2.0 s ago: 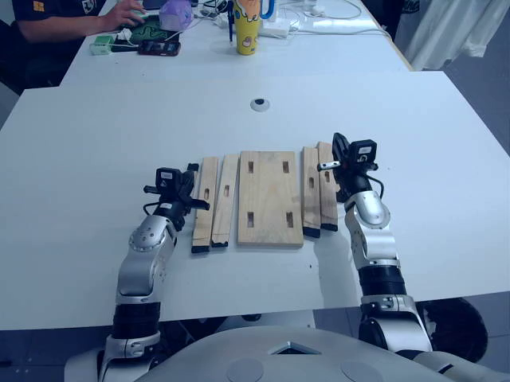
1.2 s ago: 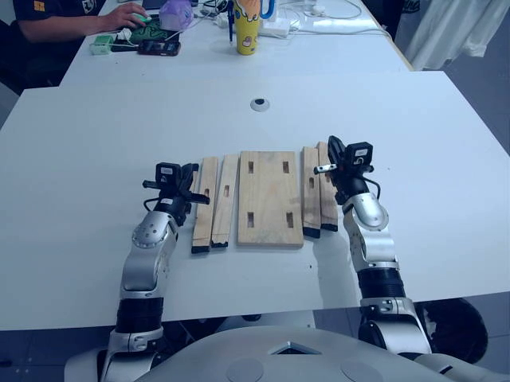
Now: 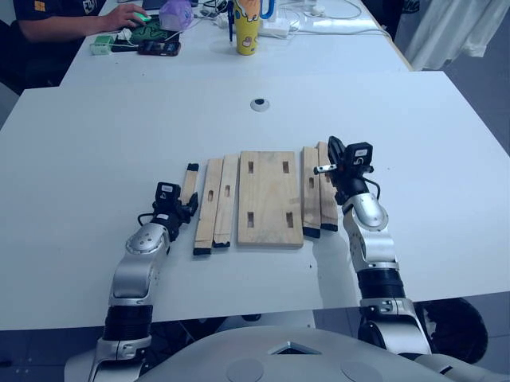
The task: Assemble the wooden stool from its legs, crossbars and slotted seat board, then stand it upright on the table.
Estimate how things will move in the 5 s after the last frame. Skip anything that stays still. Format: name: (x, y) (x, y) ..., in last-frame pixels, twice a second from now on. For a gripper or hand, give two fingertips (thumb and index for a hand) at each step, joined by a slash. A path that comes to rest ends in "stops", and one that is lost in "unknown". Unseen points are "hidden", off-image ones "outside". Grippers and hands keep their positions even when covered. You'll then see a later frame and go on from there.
short wooden crossbar: (187, 189) (184, 188) (193, 127) (248, 129) (255, 131) (259, 139) (258, 138) (304, 126) (341, 132) (337, 163) (339, 164)
left gripper: (175, 192)/(196, 193) (175, 191)/(189, 192) (181, 134)/(198, 138) (236, 132)/(251, 141) (242, 134)/(258, 143) (247, 142)/(261, 151) (245, 141)/(260, 151) (227, 132)/(243, 142) (198, 131)/(210, 134) (191, 143)/(195, 144) (191, 146)/(195, 147)
right gripper: (329, 137)/(332, 136) (329, 136)/(332, 135) (281, 128)/(283, 125) (265, 119)/(264, 94) (273, 121)/(268, 95) (273, 111)/(273, 102) (271, 111)/(273, 101) (319, 102)/(323, 92) (356, 107)/(364, 99) (351, 145)/(359, 137) (354, 148)/(362, 140)

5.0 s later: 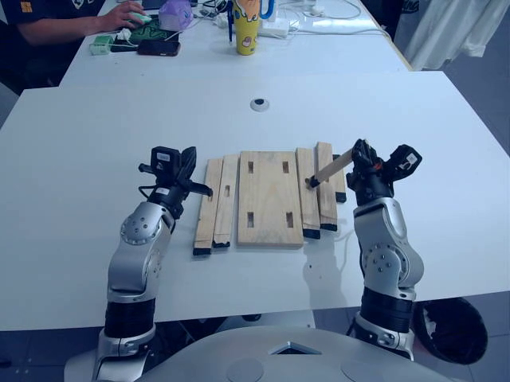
short wooden crossbar: (339, 164) (335, 161) (332, 159) (330, 157) (332, 157) (332, 157) (332, 157) (331, 157) stops
slotted wooden leg: (308, 193) (312, 190) (316, 187) stops
slotted wooden leg: (327, 185) (330, 185) (334, 185) (337, 185) stops
right gripper: (354, 148)/(362, 140) (347, 143)/(356, 137) (340, 138)/(350, 134) (335, 135)/(346, 133) (335, 142)/(347, 139) (334, 135)/(351, 134) (363, 64)/(379, 63) (341, 91)/(347, 89) (373, 30)/(379, 28) (328, 100)/(331, 99) (378, 38)/(382, 37)

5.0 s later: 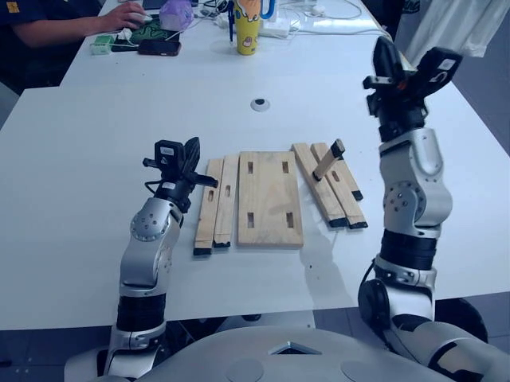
short wooden crossbar: (328, 160) (325, 161) (323, 161) (331, 158) (334, 123) (325, 83) (295, 104) (287, 121) (285, 123) (280, 123) (248, 128)
slotted wooden leg: (320, 185) (320, 185) (320, 184) (320, 184) (311, 145) (285, 97) (252, 108) (239, 126) (238, 128) (237, 131) (214, 145)
left gripper: (194, 137)/(198, 138) (188, 146)/(192, 146) (189, 146)/(193, 146) (190, 146)/(194, 146) (192, 143)/(196, 144) (206, 130)/(210, 128) (220, 111)/(225, 101) (214, 100)/(222, 80) (210, 98)/(214, 87) (211, 103)/(215, 92) (186, 122)/(189, 112)
right gripper: (378, 38)/(382, 37) (328, 192)/(338, 186) (320, 209)/(339, 198) (317, 204)/(337, 194) (310, 172)/(332, 163) (295, 136)/(316, 119) (276, 149)/(293, 125) (268, 164)/(282, 138) (267, 165)/(281, 139) (267, 166)/(281, 141) (276, 176)/(286, 150)
human hand: (136, 26)/(145, 22) (126, 5)/(131, 0) (134, 8)/(140, 2) stops

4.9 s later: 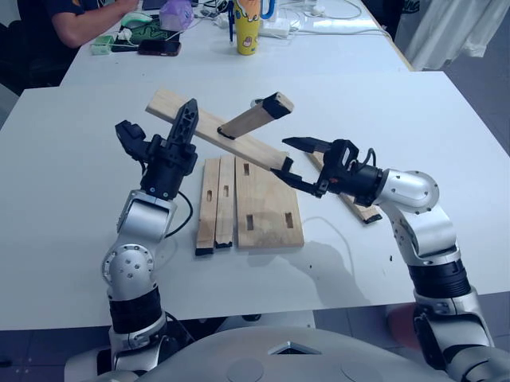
short wooden crossbar: (256, 117) (215, 174) (228, 180) (235, 187) (227, 187) (220, 184) stops
slotted wooden leg: (220, 133) (188, 192) (190, 189) (189, 185) (178, 178) (170, 175) stops
slotted wooden leg: (208, 206) (208, 206) (204, 206) (193, 202) (165, 197) (159, 197) (161, 197) (160, 197) (158, 197) (157, 196) (150, 195)
slotted wooden leg: (226, 201) (226, 201) (222, 201) (206, 198) (180, 195) (178, 193) (180, 193) (179, 193) (175, 190) (182, 192) (179, 193)
slotted wooden seat board: (267, 199) (267, 199) (262, 199) (247, 194) (231, 188) stops
left gripper: (192, 109)/(195, 99) (162, 174)/(166, 165) (166, 168)/(175, 159) (169, 161)/(185, 156) (158, 144)/(179, 143) (124, 90)/(152, 92) (97, 166)/(119, 168) (129, 211)/(145, 218) (135, 221)/(157, 234) (132, 222)/(153, 232) (124, 223)/(141, 231)
right gripper: (270, 169)/(282, 140) (299, 205)/(303, 190) (298, 209)/(300, 200) (296, 212)/(296, 209) (294, 210)/(295, 208) (292, 208)/(293, 205) (294, 194)/(296, 192) stops

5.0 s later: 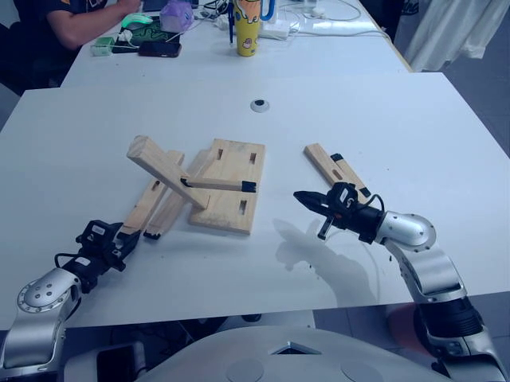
slotted wooden leg: (150, 195) (147, 196) (147, 196) (155, 196) (101, 154) (155, 31) (214, 17) (235, 34) (237, 37) (255, 44) (284, 56)
left gripper: (124, 223)/(141, 231) (119, 227)/(139, 234) (119, 222)/(147, 233) (129, 224)/(147, 232) (82, 193)/(106, 195) (119, 73)/(154, 87) (160, 67)/(193, 88) (175, 86)/(203, 109) (174, 84)/(202, 110) (177, 117)/(202, 140) (184, 176)/(203, 191)
right gripper: (293, 195)/(295, 192) (293, 194)/(295, 191) (292, 194)/(294, 192) (292, 195)/(293, 192) (294, 183)/(296, 180) (289, 31)/(295, 30) (266, 0)/(274, 0) (285, 0)/(294, 0) (292, 0)/(301, 0) (307, 2)/(318, 1) (330, 4)/(345, 2)

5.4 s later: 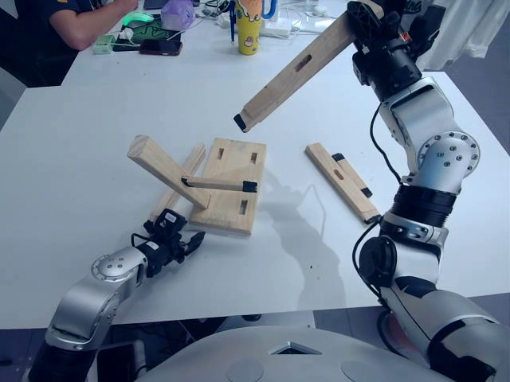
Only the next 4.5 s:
short wooden crossbar: (220, 184) (251, 170) (264, 162) (265, 160) (269, 158) stops
slotted wooden leg: (170, 175) (204, 168) (220, 163) (221, 162) (225, 160) stops
slotted wooden leg: (307, 65) (336, 77) (332, 111) (320, 133) (321, 133) (324, 131) (326, 130) (328, 129) (326, 133) (325, 133)
slotted wooden seat board: (229, 186) (244, 174) (251, 167) (252, 166) stops
left gripper: (189, 223)/(205, 232) (216, 208)/(232, 218) (228, 200)/(243, 210) (228, 198)/(244, 208) stops
right gripper: (349, 6)/(367, 3) (370, 22)/(387, 19) (359, 61)/(376, 60) (342, 86)/(360, 87) (342, 85)/(361, 87) (345, 84)/(364, 86) (349, 84)/(367, 87) (352, 85)/(370, 87) (348, 89)/(367, 91) (347, 89)/(365, 92)
human hand: (132, 8)/(139, 2) (131, 8)/(137, 2) (131, 8)/(136, 2) (126, 8)/(132, 2) (121, 8)/(128, 1) (122, 8)/(128, 1) (126, 8)/(133, 2) (131, 9)/(137, 3) stops

